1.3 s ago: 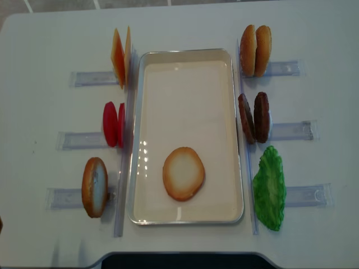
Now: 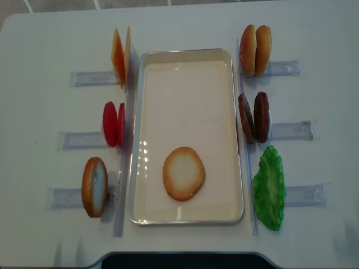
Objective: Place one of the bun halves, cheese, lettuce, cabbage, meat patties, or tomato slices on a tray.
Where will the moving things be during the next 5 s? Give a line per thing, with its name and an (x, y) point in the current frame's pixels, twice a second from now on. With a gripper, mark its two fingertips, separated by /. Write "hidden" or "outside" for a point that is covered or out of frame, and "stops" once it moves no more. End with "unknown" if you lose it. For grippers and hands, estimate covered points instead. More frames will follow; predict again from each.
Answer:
green lettuce leaf: (272, 183) (272, 183) (272, 183) (272, 183) (272, 183) (272, 183) (271, 182) (267, 170) (223, 150) (185, 151) (171, 168)
robot's right gripper: outside outside (321, 164)/(348, 164) (272, 180)/(298, 179) (273, 178)/(298, 175) (273, 181)/(297, 178) (275, 184)/(287, 182) (274, 169)/(276, 169) (219, 139)/(221, 139) (143, 162)/(144, 161) (142, 174)/(144, 174)

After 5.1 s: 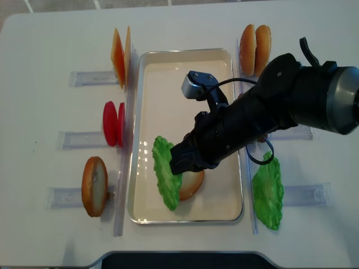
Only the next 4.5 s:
green lettuce leaf: (167, 173) (172, 169) (179, 170) (181, 172) stops
robot's right gripper: (146, 170)/(147, 169) (156, 162)/(158, 162) (161, 168)/(181, 160) (194, 145)/(220, 129) (317, 129)/(352, 120) outside outside outside outside outside

